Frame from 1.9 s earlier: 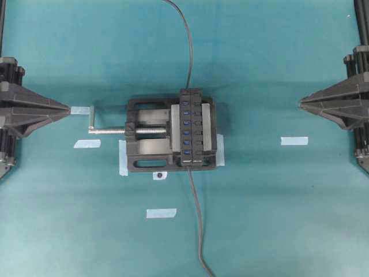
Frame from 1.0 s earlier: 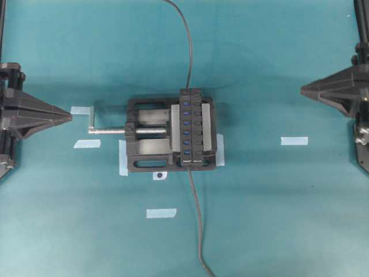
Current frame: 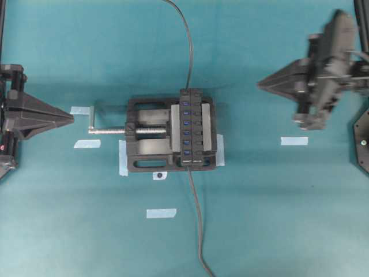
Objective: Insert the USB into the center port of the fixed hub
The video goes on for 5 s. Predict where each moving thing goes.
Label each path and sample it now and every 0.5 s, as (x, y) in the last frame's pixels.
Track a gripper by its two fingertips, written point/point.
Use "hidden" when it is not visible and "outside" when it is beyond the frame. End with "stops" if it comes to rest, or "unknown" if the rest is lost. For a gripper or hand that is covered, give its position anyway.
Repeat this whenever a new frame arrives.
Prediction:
right gripper: (257, 84)/(257, 87) (221, 83)/(221, 86) (201, 84)/(201, 87) (193, 85)/(193, 88) (194, 81)/(192, 95) (194, 78)/(190, 102) (189, 77)/(184, 104) (184, 81)/(179, 100) (181, 88)/(180, 95) (180, 91)/(180, 94) (180, 93)/(180, 97)

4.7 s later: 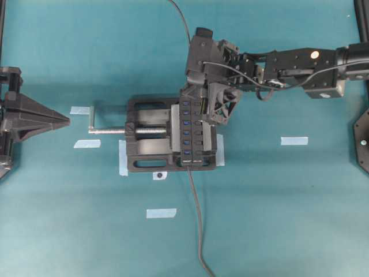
black USB plug with cable: (186, 92) (185, 96) (185, 101) (185, 106) (184, 115) (185, 118) (186, 120) (185, 121) (184, 122) (185, 121) (187, 120)
right gripper: (180, 91)/(180, 95) (180, 95)/(180, 99) (180, 99)/(179, 103) (180, 105)/(179, 108) (179, 113)/(179, 117) (180, 117)/(180, 120) (181, 119)/(181, 122) (180, 120)/(180, 123) (179, 121)/(179, 124) (181, 120)/(181, 123) (182, 119)/(182, 122)

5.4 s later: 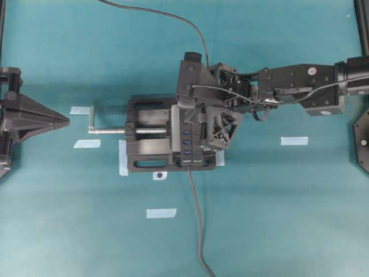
right gripper: (184, 119)/(184, 122) (181, 119)/(181, 122) (181, 119)/(181, 122) (181, 119)/(181, 123) (181, 120)/(181, 123) (181, 120)/(181, 123) (182, 118)/(181, 127) (183, 114)/(181, 132) (183, 112)/(180, 133) (184, 108)/(181, 132) (189, 105)/(186, 130)

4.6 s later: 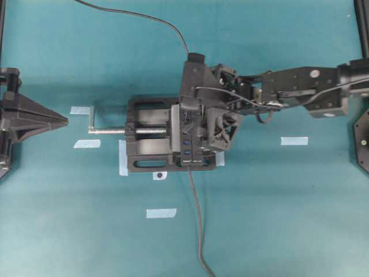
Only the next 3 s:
right gripper: (184, 107)/(182, 132) (190, 104)/(188, 130) (197, 101)/(194, 128) (203, 98)/(200, 125) stops

